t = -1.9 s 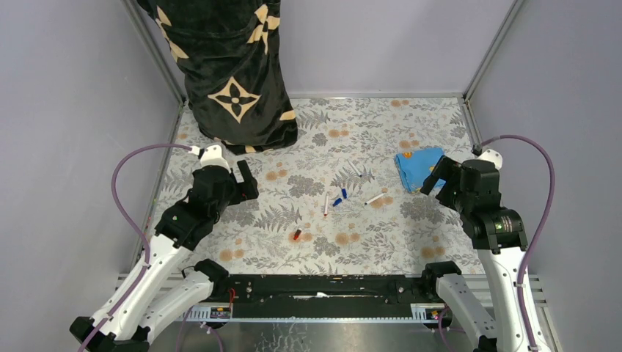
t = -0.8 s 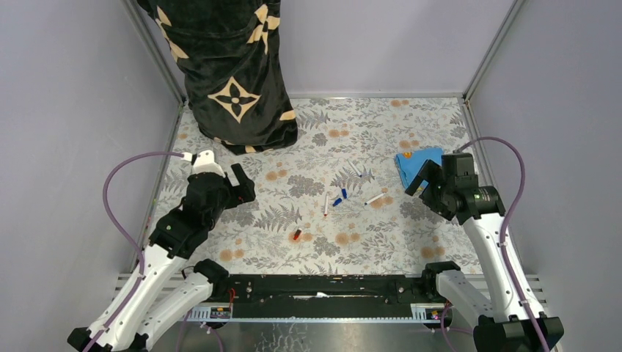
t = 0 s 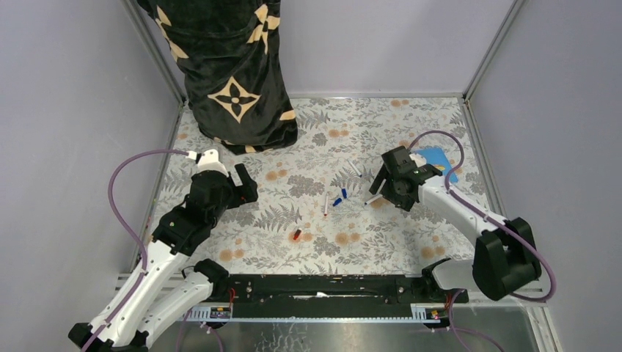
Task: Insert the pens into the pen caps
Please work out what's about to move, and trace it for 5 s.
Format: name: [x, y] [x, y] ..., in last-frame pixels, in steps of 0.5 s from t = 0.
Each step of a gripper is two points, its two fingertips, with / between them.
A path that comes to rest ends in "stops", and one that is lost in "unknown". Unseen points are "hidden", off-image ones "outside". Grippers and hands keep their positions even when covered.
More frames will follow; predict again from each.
white pen with blue tip: [374, 198] [374, 198] [374, 198] [374, 198] [374, 198] [374, 203] [369, 210] [358, 208] [344, 206] [338, 203] [337, 203]
robot's left gripper: [228, 189]/[255, 183] [228, 189]/[255, 183] [228, 189]/[255, 183] [229, 189]/[256, 183] [230, 189]/[256, 183] [230, 189]/[257, 183] [251, 194]/[273, 190] [306, 216]/[324, 218] [328, 208]/[343, 212] [332, 207]/[343, 209] [336, 207]/[342, 208]
robot's right gripper: [375, 193]/[396, 204] [367, 195]/[386, 205] [368, 193]/[383, 200] [372, 194]/[379, 197] [374, 193]/[382, 196] [379, 194]/[382, 195] [370, 202]/[370, 203] [359, 198]/[360, 198] [345, 197]/[345, 197] [336, 195]/[336, 195] [335, 195]/[335, 195]

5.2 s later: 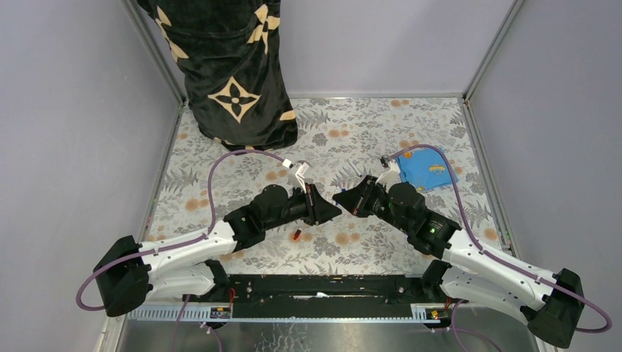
white pen with blue tip: [336, 203] [317, 196] [279, 181] [269, 189] [266, 194] [263, 194] [264, 194] [265, 194] [265, 194] [268, 194] [292, 190]
blue pen cap: [337, 201] [337, 201] [337, 201] [337, 201] [337, 201] [337, 201] [337, 201] [338, 202] [338, 204] [340, 206] [347, 187]
robot's left gripper: [339, 208]/[341, 208] [328, 208]/[329, 209] [284, 190]/[286, 191] [271, 198]/[272, 198] [268, 201]/[270, 202] [267, 201]/[268, 202] [267, 202]/[268, 202] [267, 202]/[268, 202] [267, 202]/[269, 202] [267, 201]/[268, 201] [301, 198]/[302, 199]
robot's right gripper: [335, 196]/[335, 196] [340, 197]/[347, 197] [365, 193]/[380, 197] [341, 192]/[355, 196] [332, 196]/[348, 201] [336, 196]/[348, 201] [336, 197]/[345, 200] [337, 198]/[344, 199] [339, 199]/[342, 199] [338, 202]/[340, 202] [350, 174]/[353, 174]

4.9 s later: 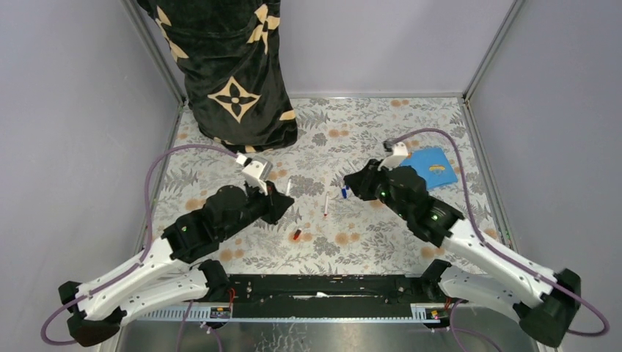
white pen with blue tip: [288, 190] [323, 193] [327, 195] stops
blue pen cap: [347, 187] [350, 189] [347, 174] [344, 172] [340, 172] [338, 175] stops
robot's left gripper: [292, 199]/[294, 199] [330, 202]/[331, 203] [333, 205]/[334, 206] stops
robot's right gripper: [346, 177]/[349, 177] [351, 180]/[353, 180] [350, 167]/[351, 166] [347, 163]/[347, 161] [342, 165]/[343, 163] [341, 167]/[341, 166] stops

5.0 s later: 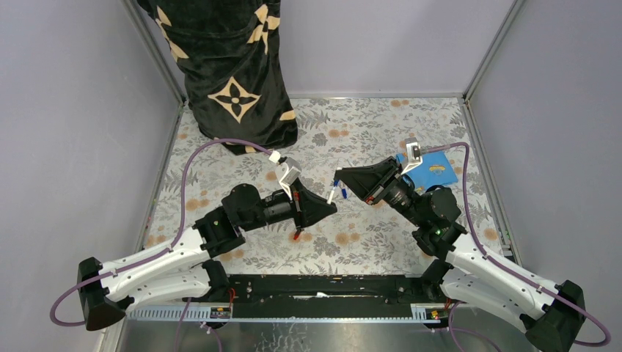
white pen with blue tip: [330, 196] [329, 194] [329, 194] [329, 193] [326, 190] stops
blue pen cap: [336, 179] [333, 179] [333, 179] [332, 179] [329, 177] [325, 173] [322, 170] [324, 174] stops
robot's left gripper: [337, 206]/[337, 207] [336, 203]/[336, 205] [335, 202]/[335, 203] [334, 200]/[335, 201] [334, 201]/[334, 202] [334, 206]/[334, 207] [329, 194]/[329, 195] stops
robot's right gripper: [338, 170]/[338, 169] [335, 171]/[335, 170] [335, 171]/[335, 170] [332, 172]/[333, 170] [330, 175]/[330, 174] [331, 181]/[332, 179] [329, 190]/[332, 180] [326, 161]/[336, 147] [315, 169]/[320, 160] [317, 168]/[320, 162] [318, 166]/[319, 165]

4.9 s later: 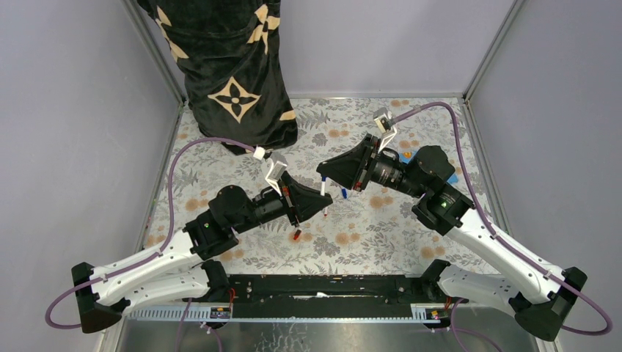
white pen with blue tip: [323, 188] [322, 189] [323, 196] [326, 203] [324, 210] [322, 215] [322, 213] [325, 208] [322, 196] [320, 190] [324, 196]
blue pen cap: [324, 176] [323, 178] [325, 185] [328, 192] [327, 200] [325, 205] [324, 202] [327, 198] [324, 185] [321, 178] [325, 184]
robot's left gripper: [331, 195]/[332, 196] [330, 196]/[331, 197] [329, 202]/[330, 203] [332, 210]/[333, 211] [330, 216]/[331, 217] [326, 223]/[327, 224] [330, 217]/[330, 219] [332, 216]/[332, 217] [332, 204]/[332, 206] [330, 197]/[331, 198] [335, 209]/[335, 210]
robot's right gripper: [318, 167]/[319, 164] [317, 168]/[318, 166] [320, 178]/[321, 177] [324, 188]/[325, 186] [322, 195]/[322, 194] [318, 204]/[320, 203] [318, 195]/[319, 193] [319, 195]/[320, 192] [319, 209]/[323, 199] [323, 216]/[329, 198] [339, 194]/[346, 180]

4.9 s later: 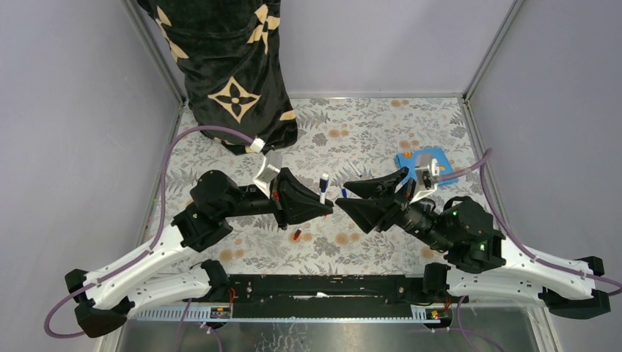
white pen with blue tip: [323, 194] [327, 199] [331, 203] [326, 194] hidden hidden hidden [287, 202] stops
blue pen cap: [324, 183] [328, 188] [333, 192] [329, 183] hidden hidden hidden hidden [291, 191] stops
robot's left gripper: [333, 204]/[333, 206] [337, 215]/[337, 216] [339, 217]/[339, 218] [337, 212]/[337, 213] [304, 188]/[305, 189] [282, 202]/[283, 203] [282, 205]/[285, 206] [282, 194]/[291, 197] [265, 190]/[282, 194] [263, 191]/[280, 195] [267, 194]/[284, 198]
robot's right gripper: [335, 198]/[343, 183] [338, 193]/[346, 180] [337, 192]/[345, 179] [335, 192]/[344, 178] [334, 204]/[354, 194] [344, 221]/[365, 215] [348, 233]/[368, 227] [349, 226]/[371, 221] [344, 187]/[364, 184] [344, 163]/[360, 158] [348, 167]/[358, 163]

